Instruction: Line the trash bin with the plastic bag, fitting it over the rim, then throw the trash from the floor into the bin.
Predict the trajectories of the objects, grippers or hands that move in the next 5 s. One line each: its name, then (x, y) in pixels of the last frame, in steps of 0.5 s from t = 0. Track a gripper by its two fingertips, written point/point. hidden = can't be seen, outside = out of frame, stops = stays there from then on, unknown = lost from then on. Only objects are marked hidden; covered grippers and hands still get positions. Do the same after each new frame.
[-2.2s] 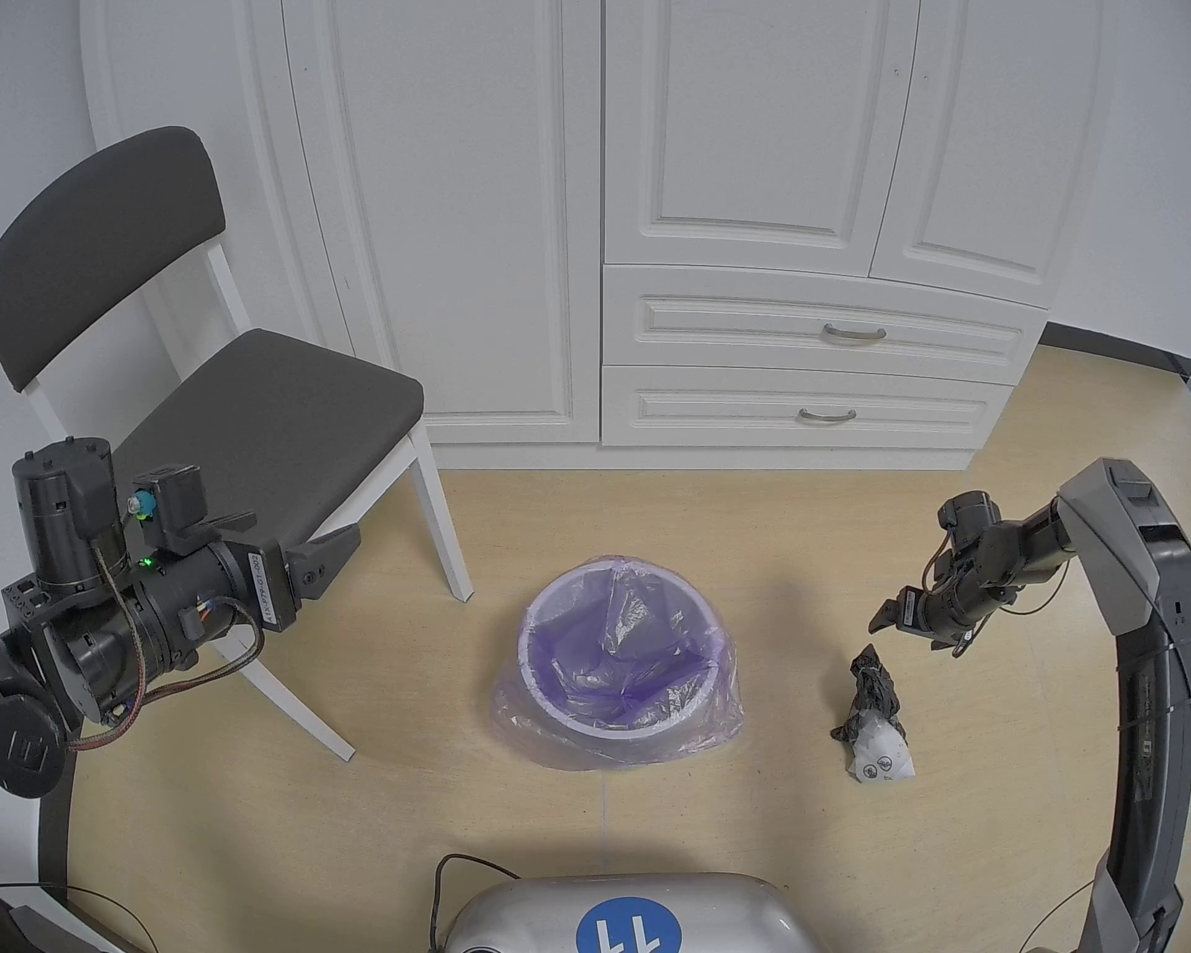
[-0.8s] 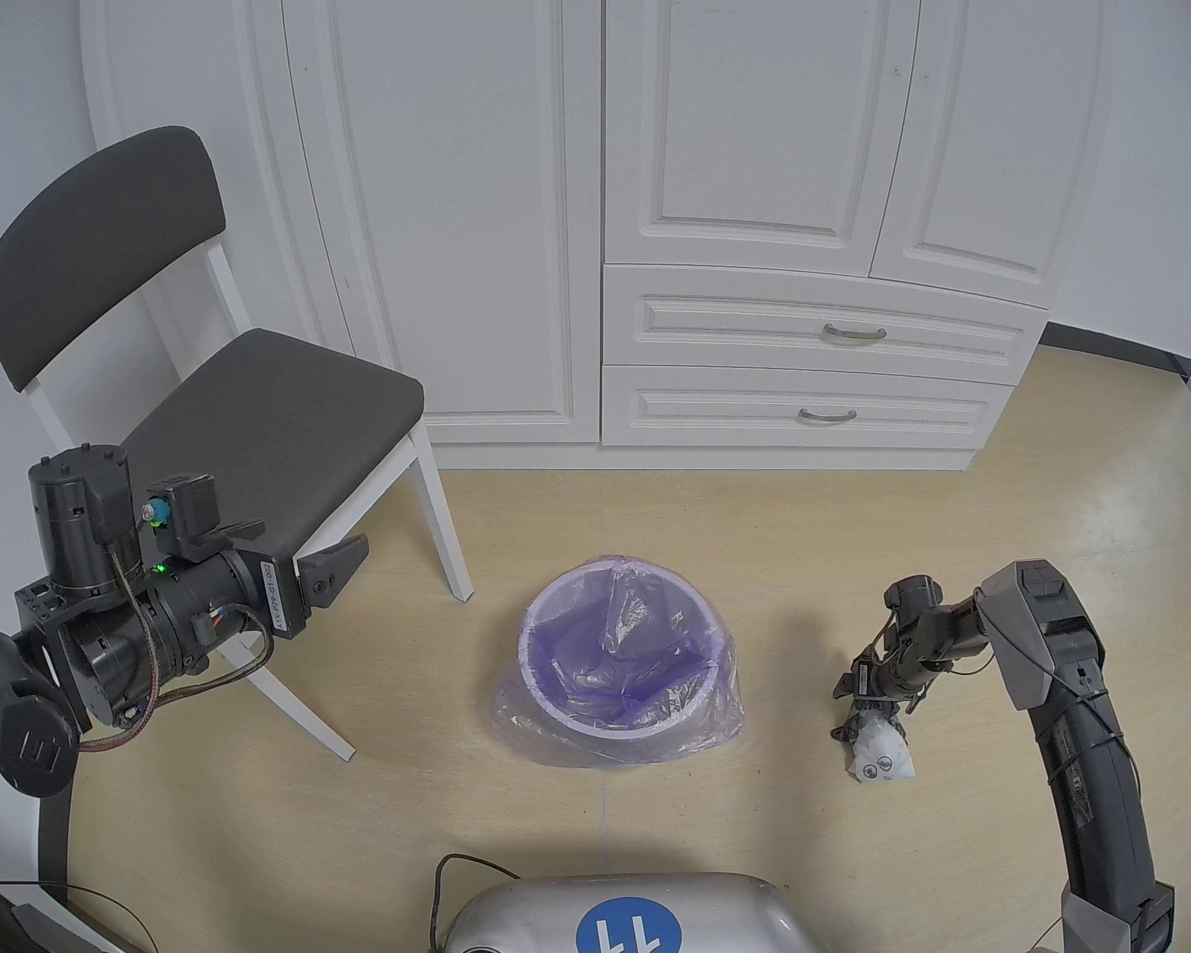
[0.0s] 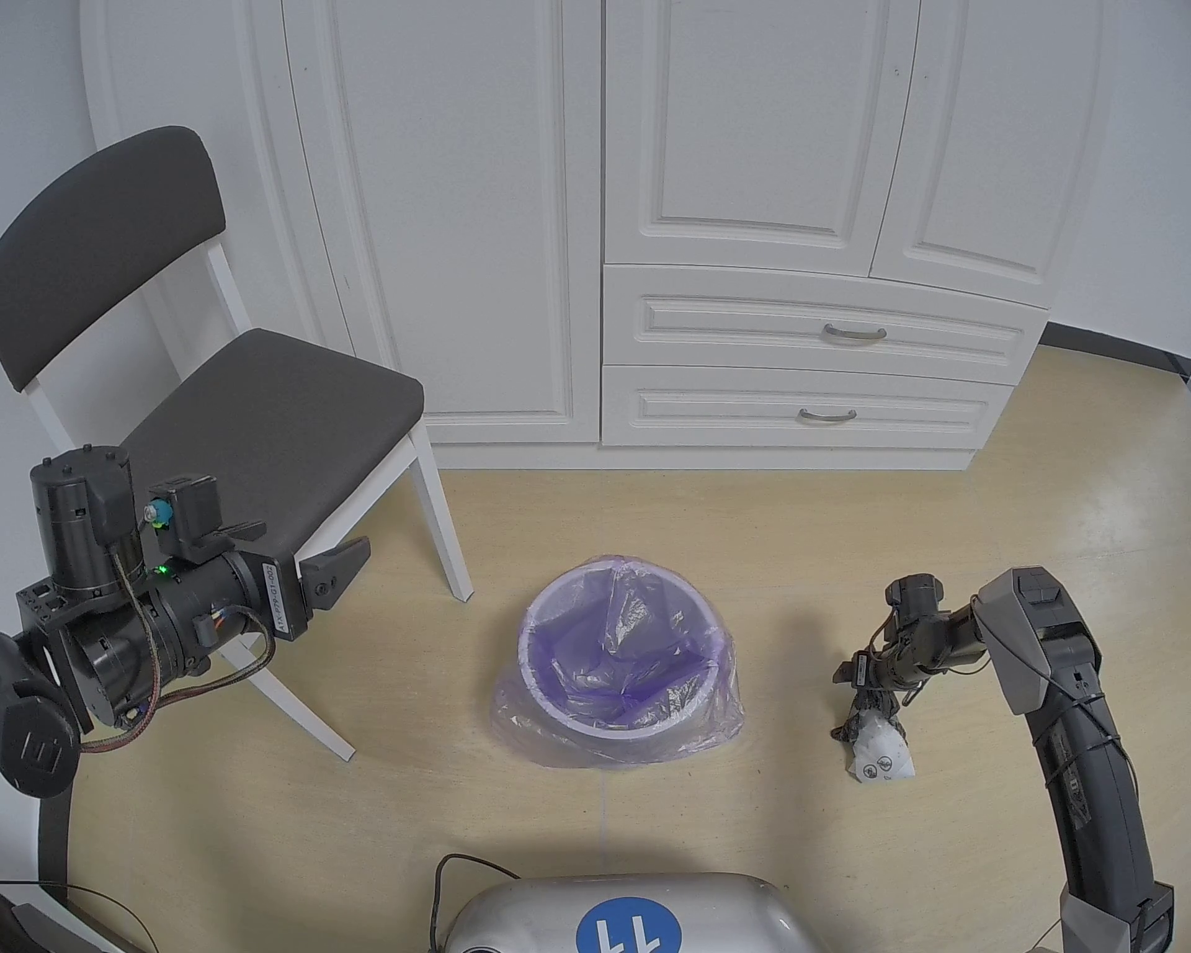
crumpled black and white wrapper: (875, 720) (872, 719) (870, 708) (877, 649) (899, 567) (910, 447) (829, 392) (738, 455) (673, 557) (625, 625) (623, 657)
robot's left gripper: (264, 528)/(362, 543) (264, 529)/(363, 545) (263, 531)/(362, 547) (255, 530)/(355, 549) (225, 514)/(329, 538) (197, 489)/(304, 513) (167, 458)/(273, 478) (151, 451)/(257, 471) stops
robot's right gripper: (839, 680)/(894, 684) (866, 689)/(869, 689) (883, 674)/(886, 674) (880, 609)/(883, 609) (915, 535)/(919, 536) (945, 420)/(949, 420) (868, 319)/(873, 320) (721, 437)/(726, 437) (678, 529)/(683, 530) (639, 594)/(644, 594) (644, 649)/(648, 649)

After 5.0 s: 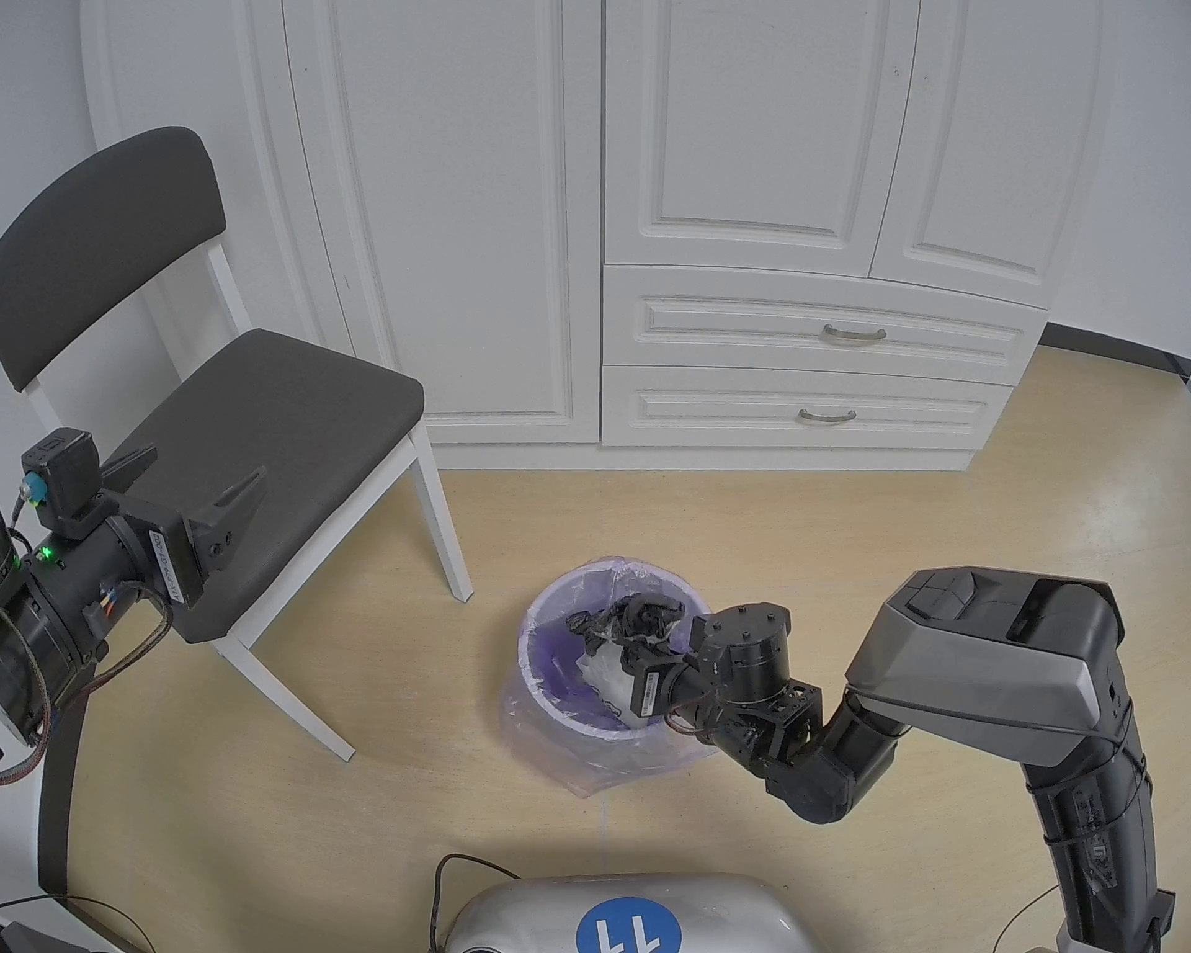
crumpled black and white wrapper: (623, 657) (614, 648) (601, 665) (632, 654) (651, 636) (640, 634) (629, 633) (624, 642) (618, 651) stops
robot's left gripper: (154, 454)/(259, 475) (155, 455)/(260, 477) (157, 459)/(262, 481) (158, 460)/(264, 483) (158, 460)/(263, 483) (159, 464)/(264, 487) (159, 463)/(264, 487) (158, 464)/(264, 489) (160, 466)/(265, 492) (173, 478)/(279, 506) (183, 489)/(289, 518)
robot's right gripper: (644, 649)/(648, 649) (630, 616)/(634, 616) (615, 699)/(619, 698) (660, 637)/(664, 637) (642, 621)/(646, 621) (634, 655)/(638, 654) (643, 623)/(647, 622) (619, 629)/(668, 622) (625, 600)/(704, 589) (753, 654)/(824, 617) (753, 727)/(818, 691)

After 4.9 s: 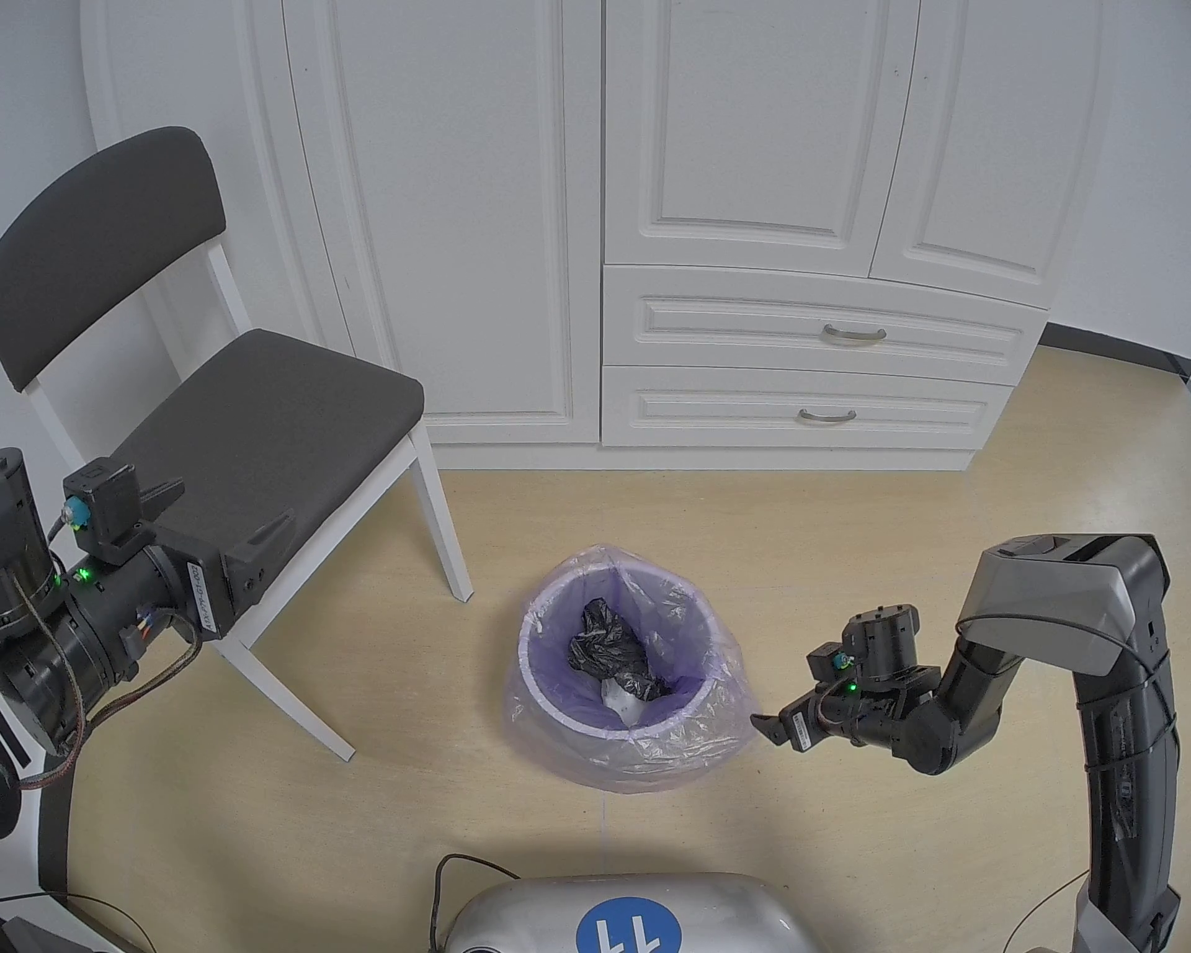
robot's left gripper: (182, 488)/(288, 517) (190, 494)/(296, 525) (198, 498)/(304, 530) (200, 504)/(307, 538) (199, 505)/(305, 539) (205, 520)/(310, 555) (209, 523)/(314, 559) (229, 532)/(333, 568) (240, 537)/(343, 573) (240, 532)/(343, 566) (248, 517)/(352, 548)
robot's right gripper: (757, 717)/(821, 677) (719, 692)/(787, 684) (733, 668)/(800, 671) (734, 669)/(800, 671) (778, 677)/(838, 661) (762, 638)/(814, 614) (778, 671)/(813, 624) (742, 663)/(772, 616) (719, 667)/(759, 640) (747, 672)/(790, 647) (822, 659)/(874, 641)

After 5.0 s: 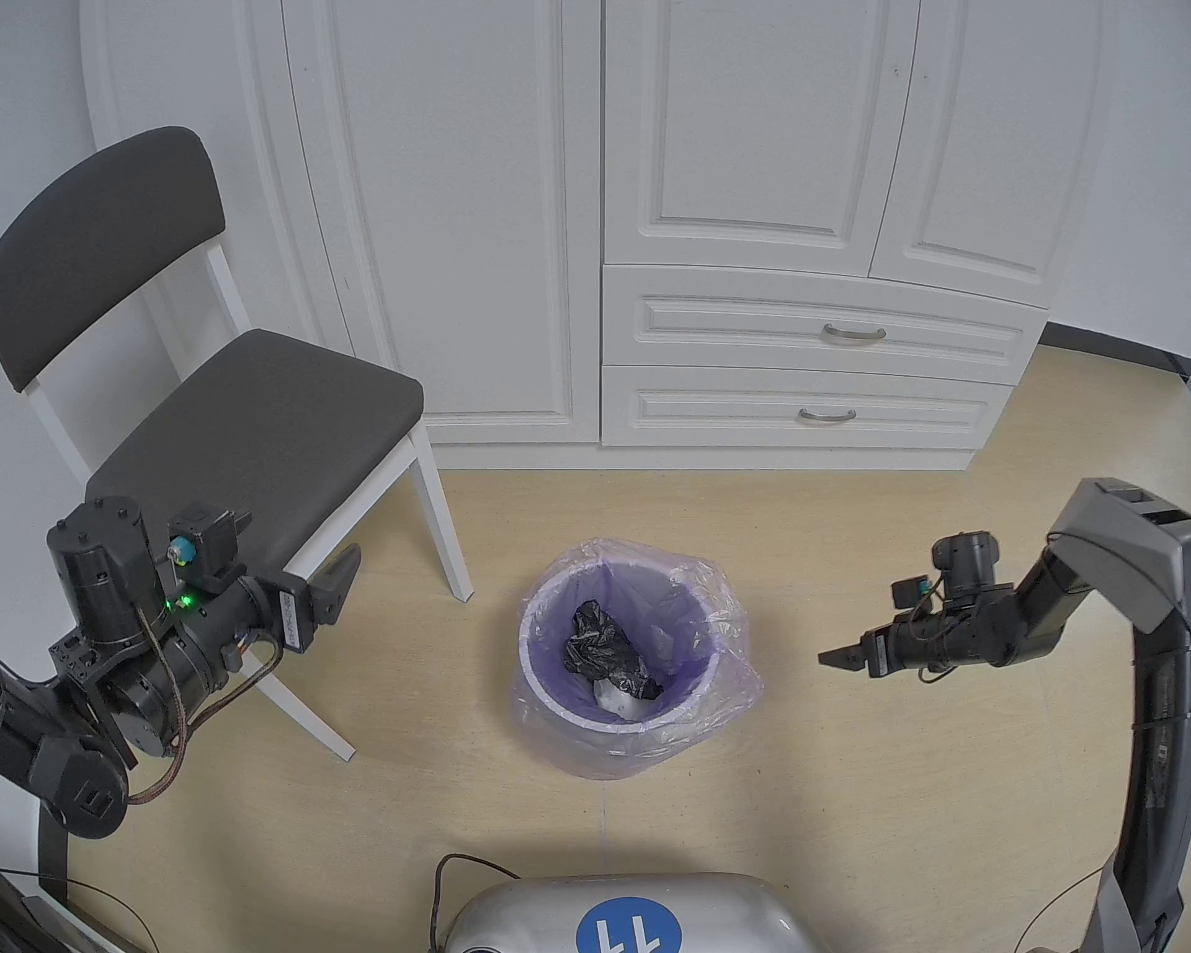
robot's left gripper: (248, 517)/(352, 548) (228, 407)/(331, 408) (180, 344)/(282, 334) (93, 376)/(190, 378) outside/(29, 263) outside outside outside outside outside outside/(16, 761)
robot's right gripper: (822, 659)/(874, 641) (914, 424)/(975, 440) (968, 359)/(1029, 381) (1046, 365)/(1104, 376) (1145, 267)/(1189, 289) outside outside stops

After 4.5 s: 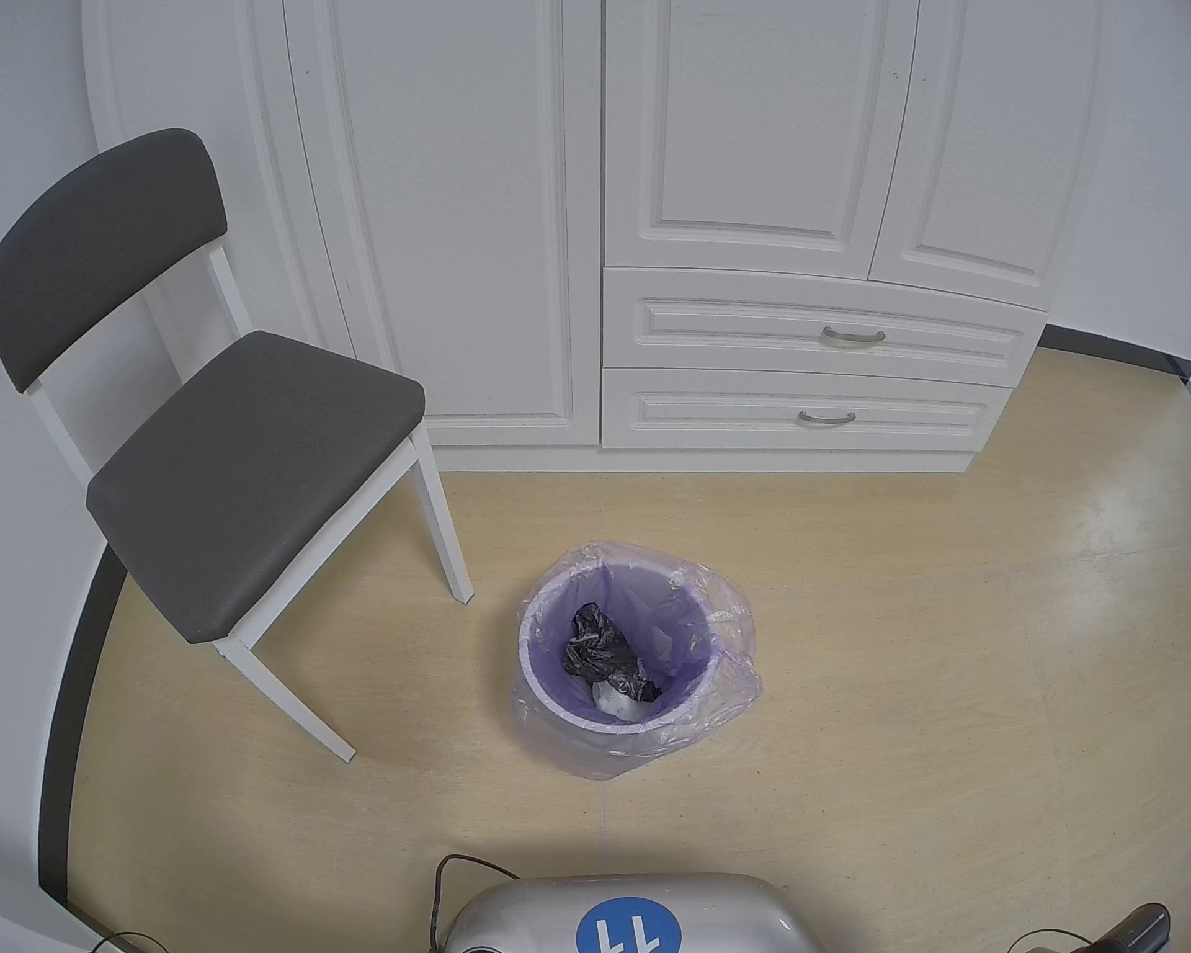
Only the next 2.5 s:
robot's left gripper: outside outside/(16, 761) (49, 801)/(134, 841) stops
robot's right gripper: outside outside outside (1121, 800)/(1180, 751) (1106, 815)/(1173, 757) (1108, 811)/(1172, 768)

